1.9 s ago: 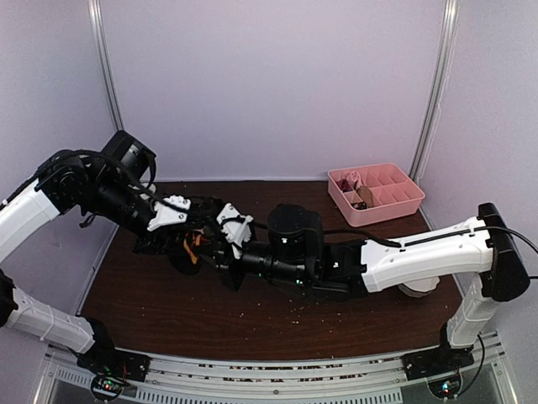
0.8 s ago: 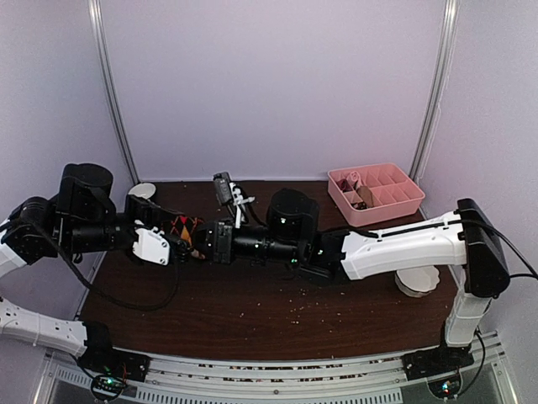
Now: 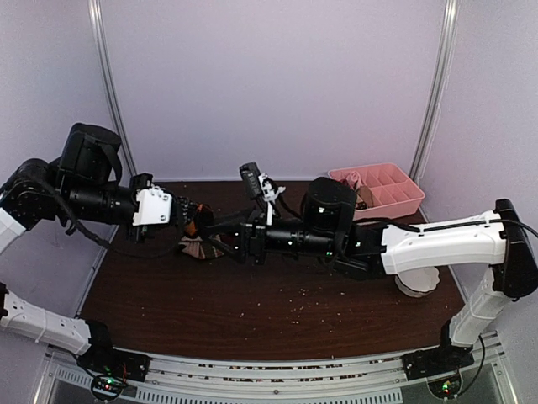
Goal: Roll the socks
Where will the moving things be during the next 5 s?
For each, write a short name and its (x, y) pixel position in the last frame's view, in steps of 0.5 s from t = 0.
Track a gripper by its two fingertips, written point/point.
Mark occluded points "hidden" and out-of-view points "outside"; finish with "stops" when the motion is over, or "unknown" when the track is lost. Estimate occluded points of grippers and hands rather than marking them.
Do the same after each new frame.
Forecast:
black argyle sock: (195, 219) (197, 228) (196, 236) (190, 242) (187, 243) (185, 242) (183, 236) (181, 241) (184, 238) (183, 234) (189, 225)
robot's left gripper: (188, 213)/(187, 219) (198, 228)/(197, 232) (198, 246)/(196, 249) (197, 250)/(195, 253) (197, 251)/(195, 254) (195, 236)/(183, 257) (180, 205)/(163, 243) (188, 187)/(173, 224) (201, 215)/(188, 243) (200, 223)/(183, 253) (191, 236)/(188, 242)
robot's right gripper: (203, 232)/(214, 221) (224, 236)/(238, 205) (226, 274)/(229, 239) (211, 257)/(212, 226) (200, 254)/(200, 233) (198, 248)/(199, 243) (201, 244)/(202, 238) (200, 250)/(202, 245) (201, 246)/(202, 241) (201, 241)/(203, 236) (196, 245)/(199, 239)

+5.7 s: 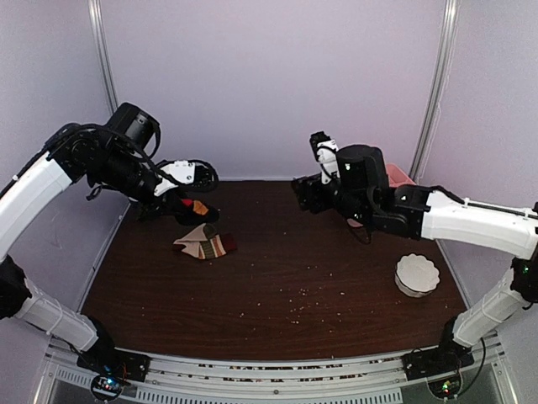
black argyle sock: (197, 211) (197, 220) (199, 225) (199, 225) (200, 224) (197, 225) (199, 224) (203, 222) (218, 212) (213, 209) (208, 206)
pink divided organizer box: (375, 194) (375, 194) (375, 194) (376, 195) (368, 201) (307, 215) (284, 223) (274, 229) stops
beige striped sock: (204, 243) (204, 243) (204, 243) (204, 243) (204, 243) (204, 243) (200, 244) (194, 244) stops
robot's left gripper: (190, 208)/(190, 212) (191, 217)/(191, 221) (195, 225)/(195, 228) (195, 224)/(195, 227) (194, 222)/(194, 225) (190, 222)/(190, 226) (190, 226)/(190, 230) (199, 225)/(199, 227) (221, 214)/(221, 216) (220, 208)/(220, 209) (214, 210)/(213, 212)
robot's right gripper: (294, 183)/(321, 175) (361, 199)/(379, 199) (359, 194)/(372, 194) (361, 204)/(369, 205) (353, 210)/(353, 210) (285, 231)/(286, 231) (241, 223)/(254, 231) (275, 184)/(304, 196) (316, 183)/(347, 191) (267, 191)/(282, 195) (219, 200)/(224, 199)

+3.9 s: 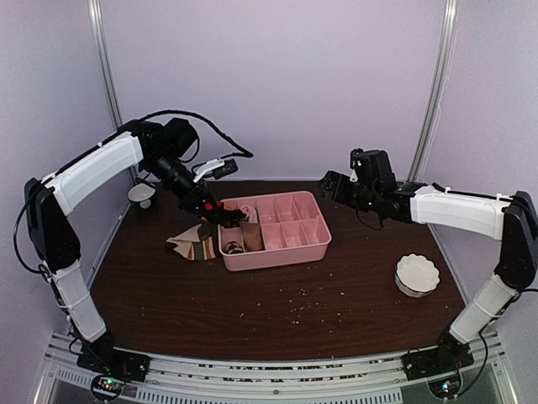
black argyle sock: (219, 212) (214, 209) (209, 206) (209, 202) (210, 197) (211, 193) (211, 194) (243, 192) (264, 196) (265, 206) (268, 210)
robot's left gripper: (220, 215)/(220, 217) (221, 208)/(220, 210) (215, 210)/(214, 212) (210, 208)/(209, 209) (211, 205)/(205, 210) (208, 196)/(205, 198) (207, 197)/(207, 198) (229, 182)/(232, 183) (258, 193)/(262, 195) (261, 208)/(264, 209) (266, 211)/(270, 212)
robot's right gripper: (318, 184)/(347, 193) (283, 193)/(301, 198) (220, 200)/(225, 198) (218, 210)/(224, 209) (222, 205)/(222, 204) (225, 197)/(226, 197) (224, 200)/(232, 201) (302, 197)/(324, 199) (316, 217)/(338, 217) (319, 222)/(340, 223) (318, 226)/(337, 227)

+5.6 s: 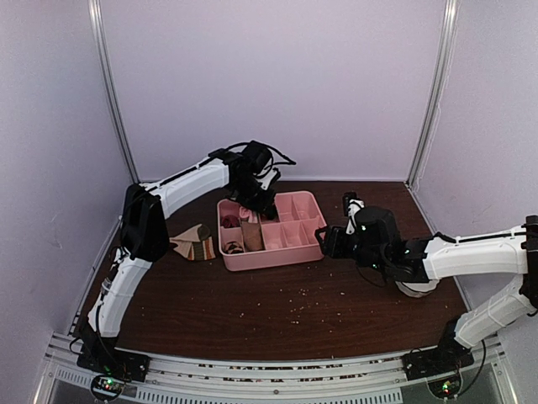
pink divided organizer box: (273, 230) (272, 230) (272, 230) (272, 230) (272, 230) (272, 230) (272, 230) (266, 220) stops
beige striped sock: (193, 244) (192, 244) (192, 244) (192, 244) (192, 244) (189, 242) (185, 239) (169, 215) (227, 290) (235, 300) (233, 300)
robot's left gripper: (266, 211)/(270, 212) (260, 211)/(278, 218) (258, 187)/(273, 198) (174, 178)/(196, 196) (169, 222)/(183, 245) (177, 229)/(188, 244) (174, 240)/(174, 241) (160, 203)/(160, 204) (196, 222)/(192, 228) (216, 267)/(212, 274) (158, 223)/(164, 254)
robot's right gripper: (317, 232)/(335, 233) (315, 232)/(334, 233) (315, 233)/(334, 234) (273, 256)/(293, 243) (256, 258)/(271, 245) (265, 272)/(279, 262) (246, 268)/(257, 262) (236, 253)/(248, 247) (255, 253)/(273, 245) (279, 281)/(297, 271) (248, 305)/(262, 296)

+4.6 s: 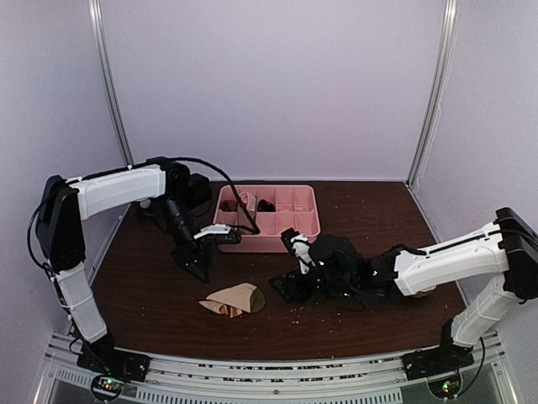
beige striped sock: (235, 300) (233, 300) (234, 296) (272, 285) (305, 284) (274, 289) (237, 293) (267, 291) (280, 290) stops
robot's left gripper: (211, 274)/(207, 281) (144, 220)/(154, 251) (138, 226)/(150, 251) (152, 229)/(162, 249) (176, 233)/(181, 256) (173, 229)/(179, 254) (174, 233)/(178, 258) (197, 259)/(194, 283) (225, 282)/(215, 307) (255, 307)/(247, 325) (271, 315)/(265, 328)
robot's right gripper: (270, 283)/(289, 272) (248, 305)/(261, 297) (255, 295)/(255, 295) (286, 250)/(286, 250) (333, 268)/(334, 268) (264, 265)/(264, 264) (273, 266)/(273, 266) (297, 257)/(299, 258) (301, 250)/(319, 251) (336, 292)/(365, 282) (308, 325)/(328, 306)

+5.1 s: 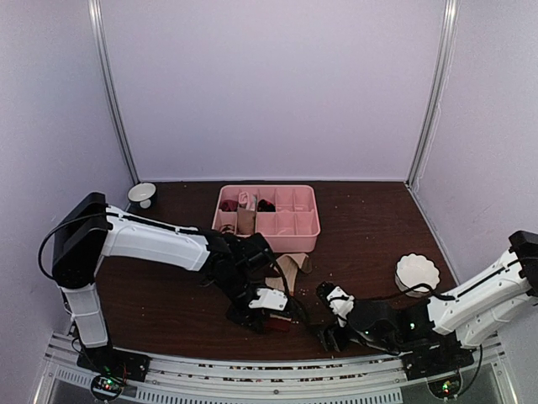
robot's left gripper: (268, 320)/(262, 332) (266, 320)/(262, 330) (265, 320)/(265, 321) (255, 323)/(255, 324) (252, 326)/(252, 326) (252, 321)/(250, 327) (246, 305)/(241, 319) (257, 319)/(249, 332) (261, 320)/(255, 331) (264, 327)/(256, 339) (260, 323)/(254, 334)
robot's right gripper: (307, 327)/(326, 308) (300, 340)/(315, 317) (292, 345)/(303, 323) (274, 345)/(281, 327) (265, 335)/(270, 324) (267, 332)/(267, 332) (267, 332)/(268, 332) (269, 330)/(270, 330) stops

